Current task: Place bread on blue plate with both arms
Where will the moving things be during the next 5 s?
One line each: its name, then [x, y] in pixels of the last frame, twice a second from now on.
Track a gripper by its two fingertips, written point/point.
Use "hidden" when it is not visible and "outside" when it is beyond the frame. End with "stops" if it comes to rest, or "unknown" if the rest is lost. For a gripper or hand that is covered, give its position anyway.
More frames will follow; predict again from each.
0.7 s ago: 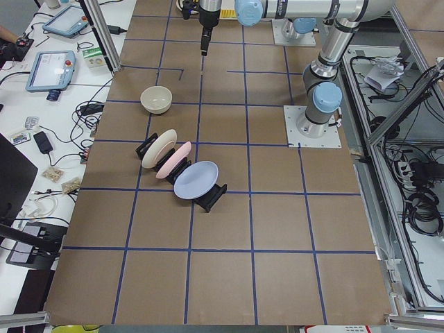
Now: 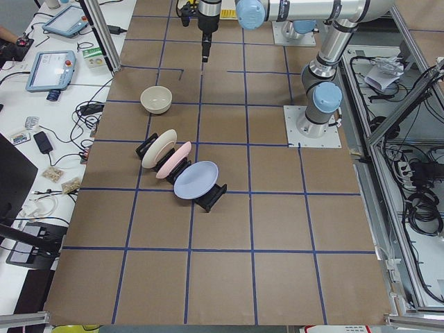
blue plate: [196, 180] [196, 180] [196, 180] [196, 180] [196, 180] [200, 178] [206, 177] [204, 145] [201, 108] [198, 80] [195, 72]
yellow ridged bread: [226, 13] [226, 13] [226, 13] [226, 13] [226, 13] [226, 10] [227, 6] [220, 5] [213, 4] [207, 8] [207, 22]
right gripper: [205, 62]/[205, 60] [211, 109]/[212, 105] [214, 141]/[213, 136] [213, 163]/[212, 158] [213, 185]/[211, 180] [216, 188]/[213, 185] [219, 187]/[217, 185] [212, 157]/[211, 155] [204, 120]/[203, 118] [197, 92]/[196, 90] [194, 83]/[194, 81]
left gripper: outside outside outside outside [221, 15]/[221, 11] [222, 12]/[222, 9] [222, 9]/[222, 5] [215, 7]/[215, 4] [207, 6]/[207, 2] [202, 9]/[202, 6] [202, 23]/[202, 20]

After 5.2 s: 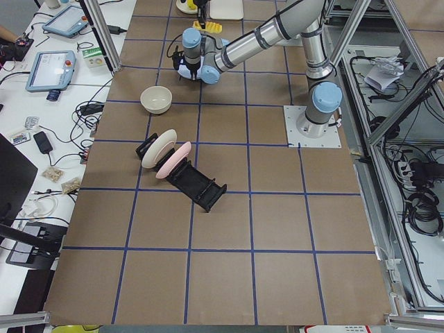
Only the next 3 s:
yellow ridged bread: [207, 27] [204, 43] [201, 59] [198, 64] stops
right gripper: [194, 80]/[194, 78] [194, 73]/[194, 70] [195, 66]/[195, 63] [204, 56]/[204, 53] [207, 52]/[207, 49] stops
left gripper: [203, 28]/[203, 25] [199, 45]/[199, 41] [195, 61]/[196, 56] [193, 64]/[194, 60] [192, 53]/[193, 50] [188, 30]/[188, 27] [185, 16]/[186, 13]

